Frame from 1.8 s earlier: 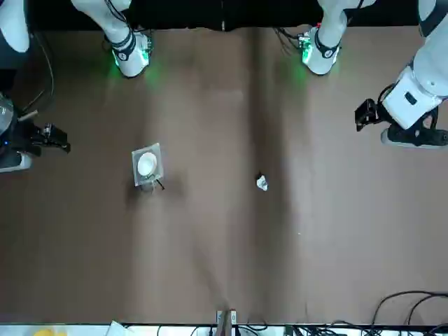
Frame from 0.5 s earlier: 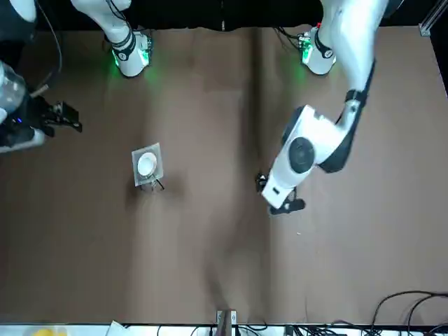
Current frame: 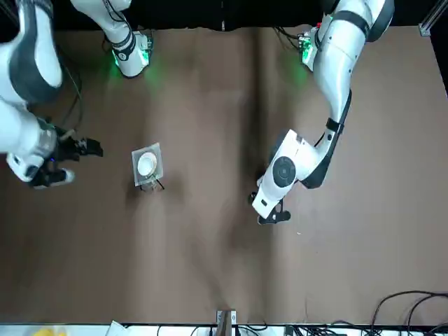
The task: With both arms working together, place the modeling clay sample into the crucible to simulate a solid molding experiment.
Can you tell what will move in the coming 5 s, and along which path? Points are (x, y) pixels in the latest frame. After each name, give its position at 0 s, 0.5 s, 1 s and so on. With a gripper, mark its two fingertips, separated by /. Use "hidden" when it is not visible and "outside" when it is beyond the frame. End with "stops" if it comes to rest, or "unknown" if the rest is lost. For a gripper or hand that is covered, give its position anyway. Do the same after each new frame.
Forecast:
white crucible: (148, 162) (148, 162) (148, 162) (148, 162) (148, 162) (148, 162) (148, 162) (147, 162) (171, 158) (195, 168) (216, 175)
left gripper: (102, 149)/(102, 156) (127, 157)/(126, 162) (143, 161)/(142, 166) (142, 161)/(142, 166) (143, 160)/(142, 166) (141, 162)/(141, 167) (141, 162)/(141, 166) (141, 158)/(140, 162) (167, 153)/(166, 157) (192, 161)/(190, 166) (214, 167)/(213, 170)
right gripper: (251, 203)/(252, 193) (249, 200)/(252, 189) (249, 196)/(254, 186) (250, 193)/(257, 183) (251, 191)/(260, 181) (254, 190)/(261, 181) (255, 188)/(261, 181) (255, 188)/(261, 181) (253, 186)/(258, 180) (252, 184)/(253, 178) (244, 172)/(243, 166)

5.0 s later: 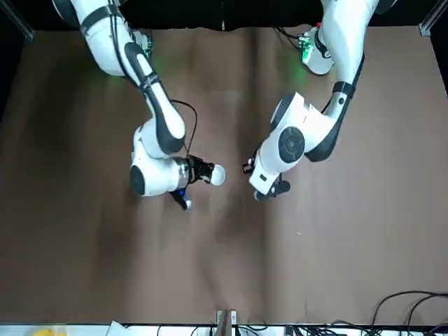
white crucible: (216, 175) (225, 169) (227, 169) (228, 168) (228, 168) (228, 169) (225, 171) (202, 174) (170, 174) (141, 173) (142, 169)
white modeling clay lump: hidden (242, 158) (233, 161) (230, 162) (229, 162) (228, 163) (224, 165) (202, 168) (170, 168) (141, 167) (142, 164)
left gripper: (214, 167)/(213, 170) (222, 162)/(221, 166) (223, 162)/(222, 166) (224, 161)/(223, 165) (224, 162)/(223, 166) (223, 162)/(222, 166) (220, 164)/(219, 169) (197, 167)/(196, 171) (164, 168)/(164, 172) (134, 169)/(134, 173) (136, 166)/(135, 170)
right gripper: (244, 172)/(243, 166) (236, 166)/(235, 159) (229, 168)/(228, 161) (226, 169)/(226, 162) (225, 170)/(225, 163) (225, 173)/(224, 165) (226, 184)/(224, 177) (261, 193)/(258, 185) (310, 174)/(309, 165) (355, 132)/(355, 123) (358, 124)/(358, 116)

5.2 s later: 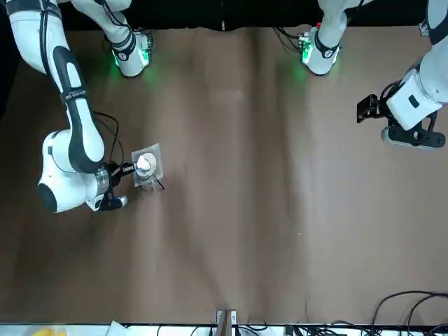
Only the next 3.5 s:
left gripper: (137, 165)/(136, 169) (138, 162)/(137, 166) (139, 161)/(138, 166) (142, 159)/(143, 165) (142, 157)/(142, 163) (137, 162)/(137, 167) (116, 158)/(117, 164) (78, 142)/(78, 150)
right gripper: (358, 123)/(357, 115) (357, 123)/(356, 114) (361, 124)/(360, 116) (363, 125)/(362, 117) (372, 130)/(370, 123) (377, 121)/(376, 114) (374, 124)/(373, 116) (367, 125)/(367, 117)

